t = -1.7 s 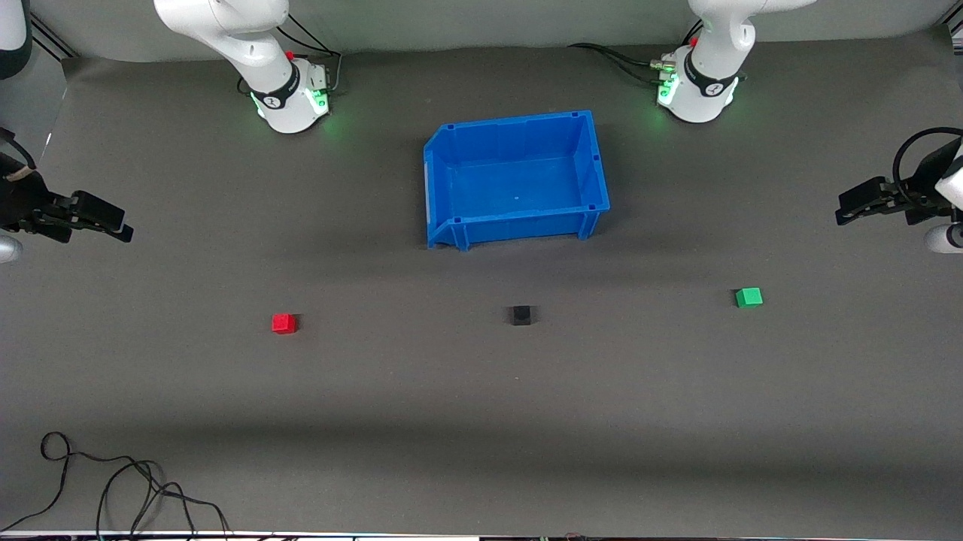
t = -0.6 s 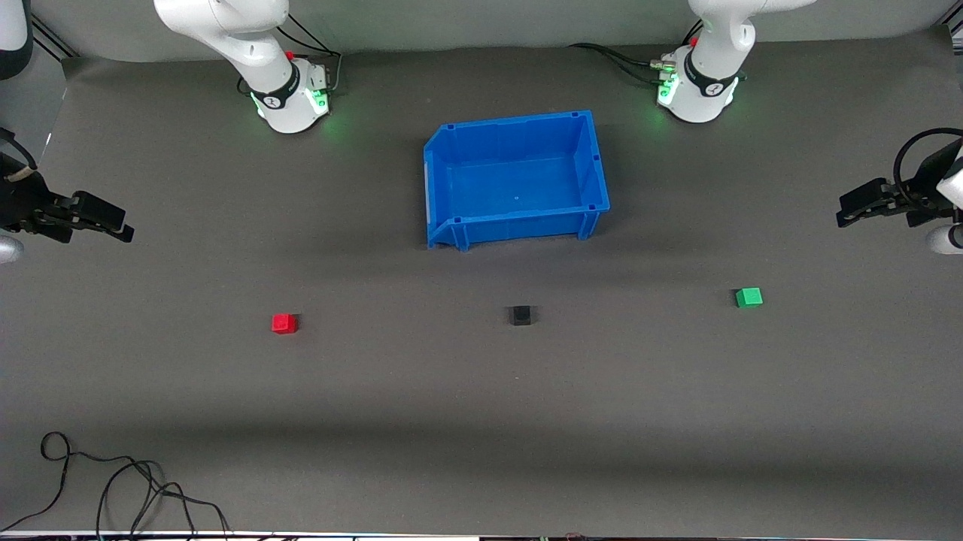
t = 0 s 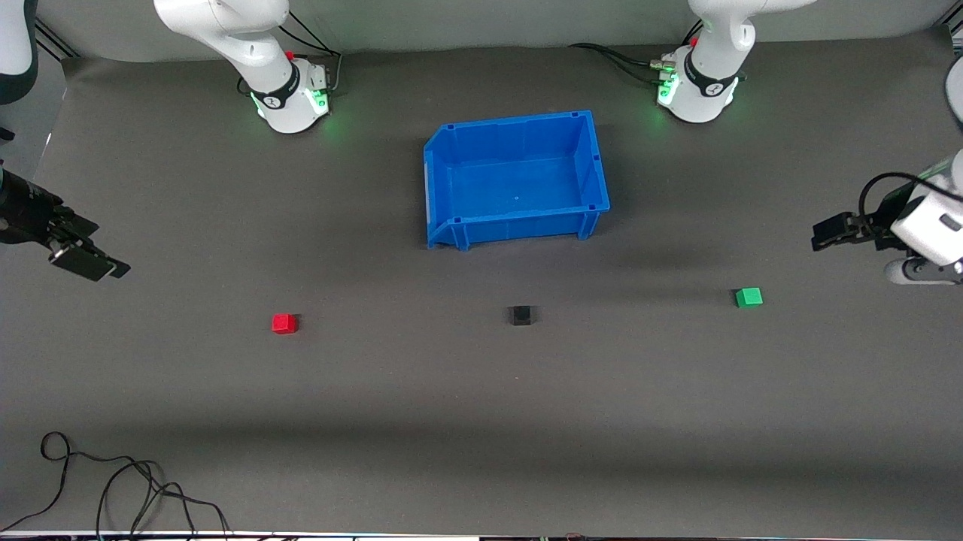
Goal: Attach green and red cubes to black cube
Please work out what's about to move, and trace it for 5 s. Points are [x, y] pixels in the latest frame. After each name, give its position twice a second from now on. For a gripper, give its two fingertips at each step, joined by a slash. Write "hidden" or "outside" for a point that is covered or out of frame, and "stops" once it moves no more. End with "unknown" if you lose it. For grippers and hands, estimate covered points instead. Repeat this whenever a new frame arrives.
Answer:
red cube: [284, 323] [284, 323] [284, 323] [284, 323] [284, 323] [284, 323] [284, 323] [282, 325] [284, 330] [318, 331] [388, 324]
green cube: [749, 298] [749, 298] [749, 298] [749, 298] [749, 298] [749, 298] [749, 298] [749, 298] [734, 303] [700, 309] [654, 311]
robot's left gripper: [816, 246]/[874, 245] [787, 271]/[834, 268] [761, 285]/[800, 281] [744, 296]/[777, 292] [741, 299]/[771, 296] [739, 309]/[768, 306] [737, 311]/[764, 308] [741, 311]/[757, 309] [743, 316]/[759, 312] [702, 325]/[711, 312] [664, 328]/[666, 311]
robot's right gripper: [96, 233]/[124, 271] [137, 238]/[137, 291] [198, 273]/[197, 322] [253, 294]/[253, 335] [271, 305]/[270, 343] [277, 305]/[277, 342] [283, 314]/[283, 335] [283, 318]/[283, 334] [278, 324]/[278, 340] [311, 324]/[310, 341] [387, 319]/[384, 337]

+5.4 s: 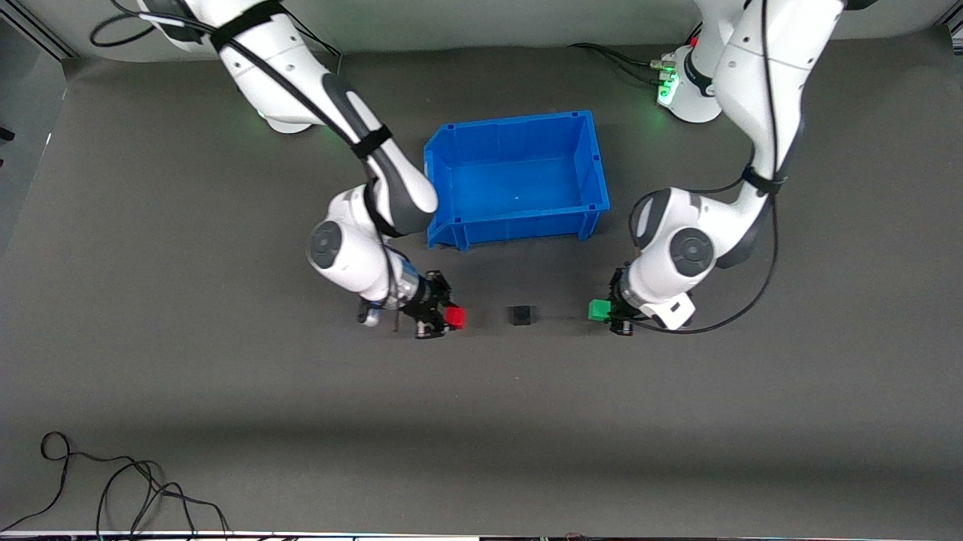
red cube: [454, 317] [482, 321] [495, 320] [500, 320] [503, 319] [506, 319] stops
green cube: [599, 310] [577, 310] [554, 313] [547, 315] stops
robot's left gripper: [607, 322]/[607, 305] [586, 321]/[585, 304] [561, 322]/[559, 306] [555, 330]/[552, 314] [554, 331]/[550, 316] [555, 330]/[552, 314] [555, 328]/[552, 312] [555, 328]/[552, 312] [555, 328]/[552, 312] [560, 338]/[553, 300] [604, 330]/[604, 286]
robot's right gripper: [455, 311]/[453, 328] [482, 316]/[480, 333] [497, 316]/[497, 333] [502, 315]/[502, 331] [503, 316]/[503, 332] [506, 315]/[506, 331] [509, 316]/[509, 331] [510, 315]/[510, 332] [508, 304]/[509, 339] [475, 311]/[478, 351] [388, 298]/[400, 342]

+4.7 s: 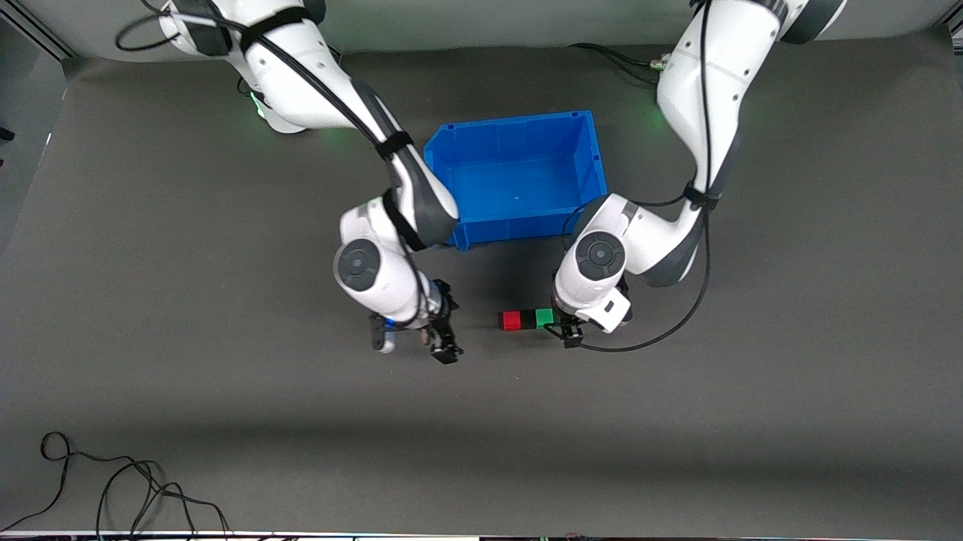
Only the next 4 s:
robot's left gripper: [566, 336]/[558, 297] [629, 328]/[631, 283] [721, 307]/[738, 260] [797, 252]/[837, 214] [827, 217]/[890, 210] [848, 201]/[917, 205] stops
robot's right gripper: [452, 310]/[457, 352] [352, 287]/[369, 332] [265, 260]/[295, 298] [173, 235]/[219, 262] [102, 231]/[158, 242] [61, 238]/[121, 243] [60, 239]/[121, 243] [75, 234]/[132, 236] [76, 230]/[133, 232]

